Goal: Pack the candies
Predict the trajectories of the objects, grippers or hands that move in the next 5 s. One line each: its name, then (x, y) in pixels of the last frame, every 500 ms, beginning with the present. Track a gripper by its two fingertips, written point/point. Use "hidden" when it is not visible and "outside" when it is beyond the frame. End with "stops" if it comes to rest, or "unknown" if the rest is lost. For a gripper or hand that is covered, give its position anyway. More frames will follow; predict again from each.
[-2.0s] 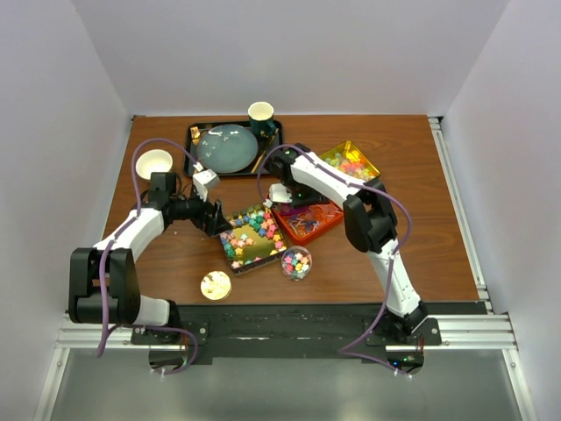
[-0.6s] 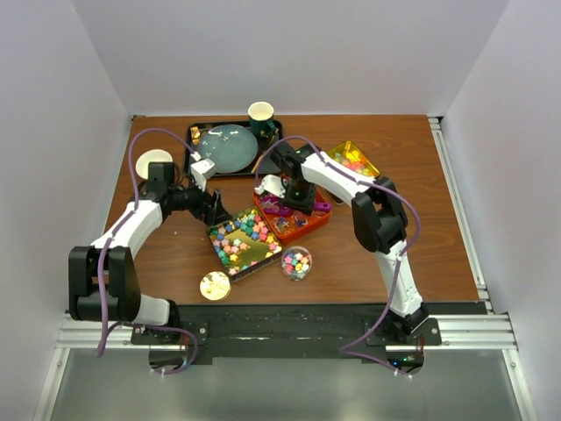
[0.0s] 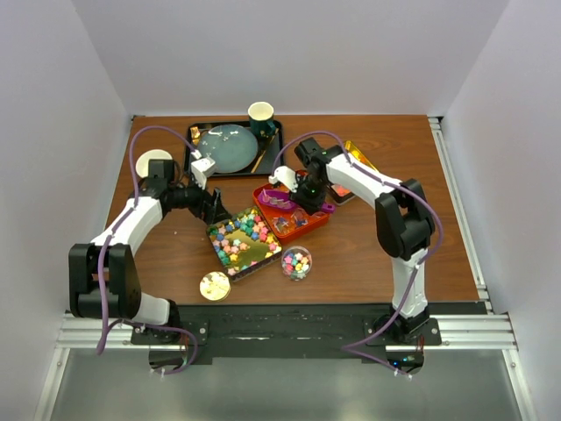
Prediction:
purple plastic scoop: (294, 202) (301, 196) (319, 211) (323, 222) (328, 234) (321, 228) (276, 196) (295, 192) (319, 190) (317, 199) (315, 202)
robot's left gripper: (216, 202)/(231, 216) (215, 198)/(231, 212) (216, 193)/(232, 206) (217, 194)/(233, 207) (218, 195)/(234, 207) (225, 195)/(236, 207) (241, 193)/(242, 195) (234, 189)/(242, 200) (218, 216)/(228, 235) (207, 224)/(218, 242) (203, 239)/(211, 253)
robot's right gripper: (309, 213)/(310, 208) (317, 207)/(318, 201) (340, 217)/(340, 210) (355, 233)/(351, 226) (360, 220)/(356, 214) (351, 211)/(347, 205) (302, 194)/(300, 187) (308, 191)/(305, 184) (341, 172)/(336, 167) (334, 178)/(329, 174) (332, 182)/(327, 178)

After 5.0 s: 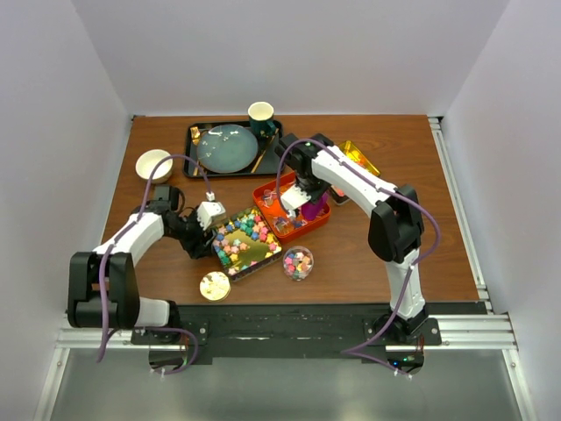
purple plastic scoop: (315, 203) (306, 210) (295, 215) (289, 203) (286, 198) stops
robot's left gripper: (204, 239)/(212, 254) (209, 243)/(216, 257) (211, 244)/(218, 257) (211, 245)/(218, 258) (210, 244)/(218, 257) (209, 242)/(218, 255) (207, 239)/(217, 252) (206, 238)/(216, 251) (202, 234)/(212, 248) (201, 227)/(211, 241) (202, 226)/(212, 240)
robot's right gripper: (332, 182)/(327, 178) (328, 189)/(323, 185) (315, 200)/(311, 196) (310, 202)/(309, 197) (301, 205)/(301, 199) (299, 210)/(300, 205) (296, 212)/(297, 207) (294, 214)/(296, 209) (289, 214)/(291, 210) stops

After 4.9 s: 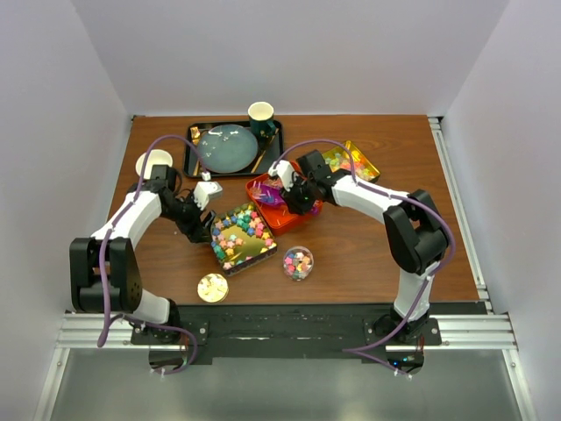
purple plastic scoop: (282, 198) (284, 196) (291, 184) (302, 197) (327, 235) (337, 252) (335, 249) (333, 243) (338, 224) (344, 209) (345, 199)
robot's left gripper: (202, 226)/(212, 240) (202, 225)/(212, 240) (200, 218)/(211, 233) (204, 207)/(215, 221) (209, 202)/(221, 216) (212, 202)/(224, 215) (214, 200)/(226, 213) (237, 197)/(247, 210) (244, 202)/(258, 206) (250, 205)/(265, 206) (252, 219)/(252, 219)
robot's right gripper: (290, 211)/(293, 206) (293, 211)/(296, 206) (301, 207)/(305, 202) (310, 209)/(313, 203) (348, 244)/(347, 237) (362, 245)/(358, 238) (358, 241)/(354, 234) (355, 237)/(351, 230) (357, 219)/(357, 212) (362, 216)/(363, 208) (361, 210)/(363, 203)

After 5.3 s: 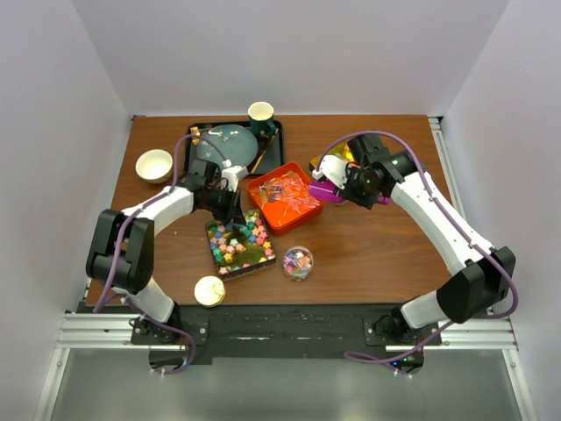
gold tin of star candies: (240, 245) (231, 226) (225, 213) (225, 213) (225, 214) (224, 215) (213, 220) (201, 225) stops
red tin of lollipops: (285, 198) (285, 198) (285, 198) (285, 198) (285, 199) (285, 200) (273, 203) (261, 207) stops
gold tin of gummy candies: (345, 172) (345, 172) (345, 172) (345, 172) (342, 173) (337, 176) (328, 189) (320, 203) stops
purple plastic scoop: (342, 194) (344, 188) (359, 177) (390, 164) (395, 170) (392, 175) (377, 178) (361, 181) (345, 180) (346, 185) (340, 202)
robot's left gripper: (245, 223)/(245, 223) (208, 200)/(208, 200) (254, 175)/(257, 178) (316, 148)/(330, 159) (326, 167)/(339, 176) (317, 177)/(326, 187) (307, 189)/(312, 201) (293, 198)/(300, 214) (276, 205)/(276, 205) (250, 205)/(250, 205) (211, 194)/(211, 194)
robot's right gripper: (359, 202)/(361, 195) (359, 201)/(361, 194) (373, 184)/(378, 178) (394, 177)/(400, 173) (405, 187)/(411, 183) (399, 190)/(405, 187) (394, 186)/(400, 182) (376, 192)/(380, 186) (367, 178)/(365, 171) (370, 170)/(366, 164) (364, 186)/(360, 182)

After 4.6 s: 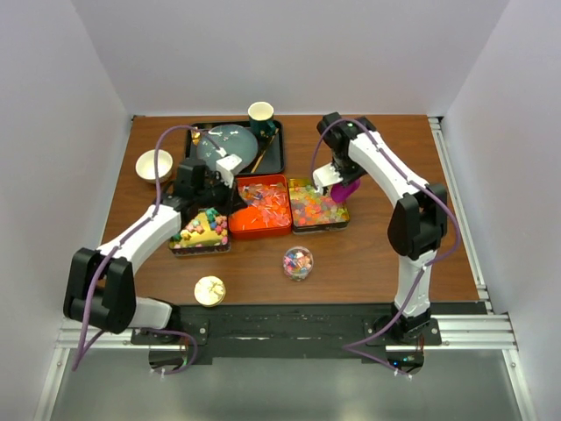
purple plastic scoop: (346, 186) (338, 205) (327, 210) (322, 215) (319, 218) (320, 217) (322, 217) (323, 216) (327, 217) (329, 216) (328, 207)
robot's left gripper: (246, 204)/(246, 204) (204, 193)/(204, 193) (174, 221)/(174, 221) (183, 229)/(183, 229) (186, 217)/(189, 216) (183, 200)/(186, 199) (182, 195)/(185, 194) stops
robot's right gripper: (370, 170)/(366, 165) (364, 187)/(360, 182) (351, 199)/(348, 194) (339, 215)/(337, 210) (334, 225)/(333, 219) (333, 226)/(332, 221) (330, 227)/(331, 221) (330, 226)/(332, 221) (336, 227)/(338, 222) (338, 229)/(341, 224) (336, 221)/(339, 217)

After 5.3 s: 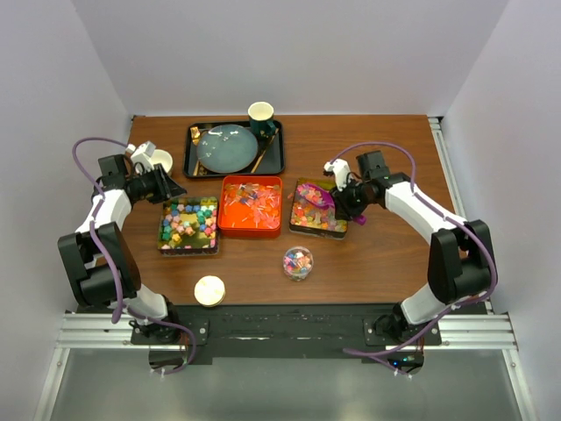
purple plastic scoop: (327, 201) (331, 204) (331, 203) (329, 221) (336, 253) (336, 250) (332, 246) (331, 242) (331, 239) (391, 208) (403, 204)
robot's left gripper: (182, 192)/(185, 191) (182, 191)/(185, 190) (182, 191)/(185, 190) (186, 194)/(189, 194) (187, 194)/(190, 193) (188, 191)/(191, 191) (185, 192)/(194, 190) (188, 187)/(202, 183) (200, 185)/(217, 185) (198, 188)/(215, 201) (208, 242)/(208, 269)
robot's right gripper: (336, 217)/(340, 212) (342, 223)/(346, 219) (339, 211)/(343, 206) (346, 234)/(347, 227) (357, 253)/(354, 246) (357, 247)/(354, 240) (355, 243)/(352, 236) (351, 239)/(348, 232) (360, 230)/(358, 223) (404, 218)/(409, 213) (403, 218)/(411, 217)

